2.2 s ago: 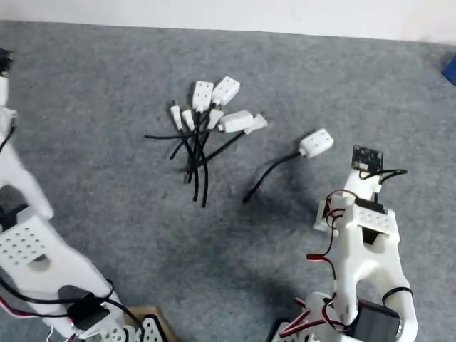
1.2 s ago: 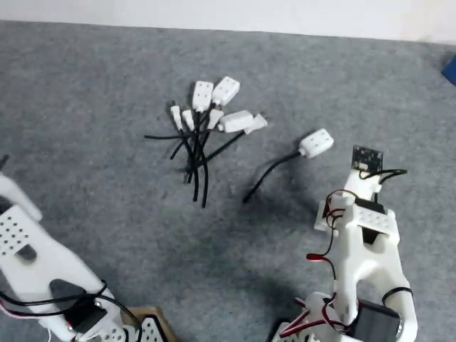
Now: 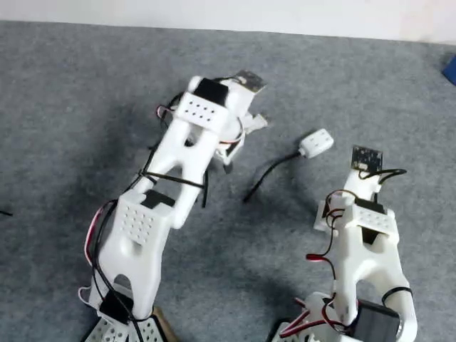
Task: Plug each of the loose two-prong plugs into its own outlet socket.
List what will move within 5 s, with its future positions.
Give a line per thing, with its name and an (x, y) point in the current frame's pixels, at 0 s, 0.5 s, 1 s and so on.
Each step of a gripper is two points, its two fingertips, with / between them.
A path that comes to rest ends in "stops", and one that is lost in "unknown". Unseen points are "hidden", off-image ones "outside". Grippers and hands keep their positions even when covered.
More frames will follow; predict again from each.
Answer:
white outlet socket with curved black cord: (302, 152) (302, 152) (302, 152) (301, 153) (305, 155) hidden hidden (306, 143) (306, 143) hidden hidden
left gripper: (228, 172)/(201, 142) (239, 180)/(215, 152) (238, 177)/(215, 152) (224, 162)/(201, 144) (253, 161)/(234, 144) (299, 172)/(287, 152) (307, 174)/(297, 155) (291, 154)/(278, 140) (298, 151)/(284, 138) (304, 156)/(293, 142) (298, 162)/(289, 148)
right gripper: (338, 229)/(349, 232) (333, 226)/(346, 229) (338, 200)/(353, 204) (318, 162)/(337, 166) (347, 149)/(367, 154) (386, 165)/(405, 173) (386, 177)/(404, 185) (380, 177)/(398, 185) (370, 174)/(389, 181) stops

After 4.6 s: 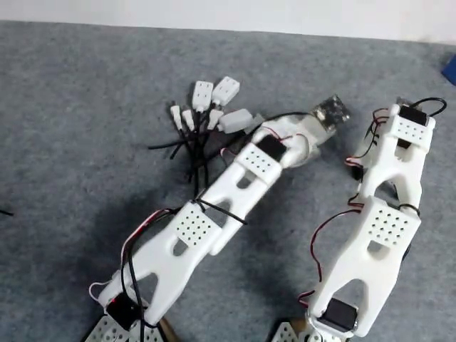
left gripper: (305, 157)/(294, 143) (296, 163)/(287, 150) (273, 187)/(266, 173) (242, 223)/(236, 207) (230, 240)/(225, 224) (247, 229)/(243, 215) (257, 225)/(253, 210) (251, 217)/(244, 197) (232, 196)/(213, 172) (202, 182)/(174, 173) (185, 175)/(150, 173)
right gripper: (368, 174)/(388, 180) (367, 175)/(387, 181) (358, 173)/(378, 178) (344, 168)/(365, 173) (337, 165)/(357, 170) (337, 166)/(358, 170) (340, 166)/(360, 171) (341, 166)/(362, 171) (320, 160)/(341, 162) (273, 145)/(294, 142) (246, 135)/(265, 129)

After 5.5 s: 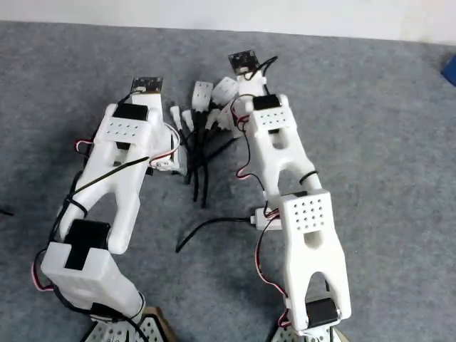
white outlet socket with curved black cord: (254, 221) (254, 221) (254, 221) (254, 221) (254, 221) (254, 221) (254, 221) (254, 221) (251, 221) (246, 222) (244, 223)
white two-prong plug with black cord: (239, 137) (246, 158) (284, 143) (323, 155) (342, 229) (316, 227) (311, 220) (311, 223) (307, 222) (301, 222) (299, 227)
right gripper: (247, 130)/(260, 127) (258, 138)/(269, 142) (291, 120)/(303, 125) (332, 130)/(343, 136) (334, 218)/(345, 214) (306, 214)/(317, 210) (299, 209)/(310, 204) (299, 212)/(309, 206) (295, 215)/(305, 209) (288, 216)/(299, 209) (287, 221)/(298, 214)

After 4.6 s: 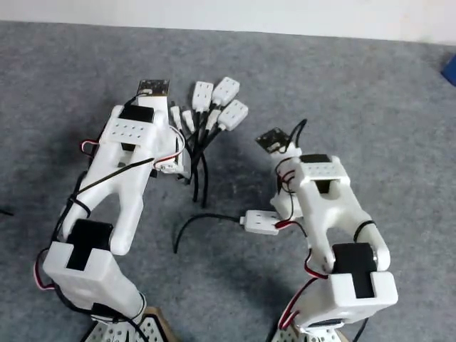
white two-prong plug with black cord: (299, 222) (299, 228) (299, 234) (298, 233) (301, 238) (303, 240) (303, 240) (300, 239) (308, 217) hidden hidden
left gripper: (189, 178)/(154, 177) (189, 178)/(154, 177) (189, 178)/(154, 177) (192, 182)/(156, 179) (192, 181)/(157, 178) (192, 181)/(157, 178) (192, 181)/(157, 178) (192, 181)/(157, 178) (204, 172)/(171, 165) (214, 135)/(170, 128) (176, 150)/(130, 146)
right gripper: (287, 216)/(298, 209) (287, 222)/(298, 215) (288, 228)/(298, 221) (287, 224)/(297, 218) (288, 224)/(299, 217) (289, 227)/(299, 221) (288, 230)/(299, 223) (288, 229)/(299, 222) (294, 204)/(305, 198) (258, 223)/(269, 214) (235, 207)/(246, 198)

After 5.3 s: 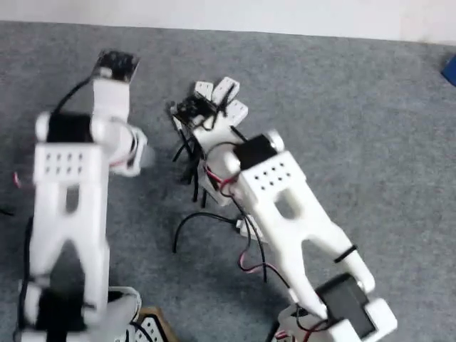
white two-prong plug with black cord: (247, 219) (246, 224) (237, 244) (241, 254) (250, 251) (258, 247) (260, 234) (260, 220) (259, 209) (258, 210) (253, 213)
left gripper: (153, 158)/(105, 157) (171, 181)/(119, 180) (193, 198)/(137, 193) (202, 207)/(145, 200) (201, 204)/(142, 200) (206, 207)/(150, 204) (200, 202)/(144, 202) (192, 194)/(134, 197) (186, 188)/(127, 194) stops
right gripper: (222, 197)/(232, 189) (218, 200)/(228, 191) (215, 218)/(225, 209) (210, 231)/(220, 221) (212, 229)/(222, 219) (219, 222)/(229, 212) (235, 219)/(243, 209) (253, 218)/(259, 207) (267, 217)/(271, 206) (267, 219)/(271, 208) (263, 222)/(267, 212)

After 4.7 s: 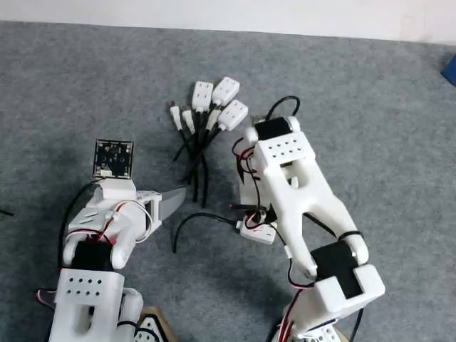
white two-prong plug with black cord: (258, 210) (250, 215) (250, 215) (253, 213) (243, 219) (247, 221) (252, 219) (257, 211) (259, 207) (254, 210) (254, 214)
right gripper: (266, 220)/(271, 209) (261, 224)/(265, 213) (261, 224)/(265, 213) (263, 222)/(268, 211) (255, 226)/(259, 215) (259, 228)/(263, 217) (264, 227)/(268, 217) (269, 222)/(274, 212) (270, 220)/(275, 209) (266, 222)/(271, 211) (266, 225)/(271, 214)

